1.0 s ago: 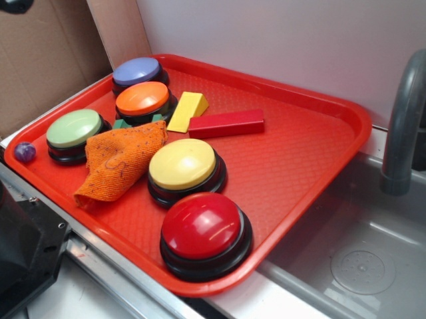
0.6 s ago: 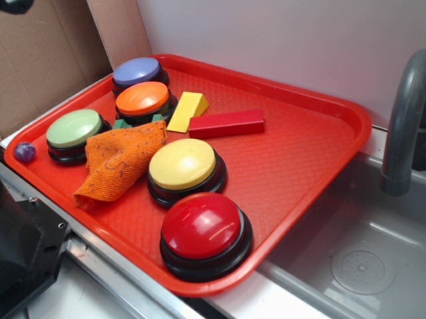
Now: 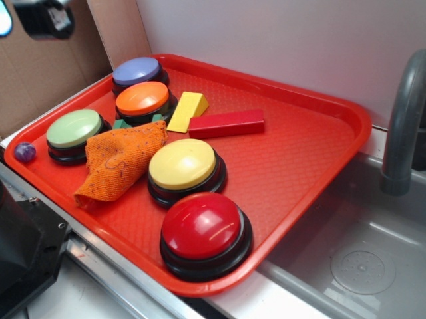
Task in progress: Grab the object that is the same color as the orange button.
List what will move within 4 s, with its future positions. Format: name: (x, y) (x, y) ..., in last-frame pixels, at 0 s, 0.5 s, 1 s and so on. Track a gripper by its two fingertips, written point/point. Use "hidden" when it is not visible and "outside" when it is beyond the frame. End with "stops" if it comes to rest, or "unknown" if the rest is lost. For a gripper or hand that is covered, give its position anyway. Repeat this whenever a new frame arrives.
orange cloth: (118, 160) (118, 160) (118, 160) (119, 161) (119, 163) (117, 161) (105, 144) (93, 128) (81, 112)
robot's right gripper: (10, 40)/(60, 39) (46, 96)/(104, 81) (71, 130)/(122, 109) (86, 154)/(133, 131) (97, 165)/(142, 144) (108, 163)/(135, 150) (114, 159)/(128, 153) (101, 127)/(115, 123) (80, 75)/(93, 74)

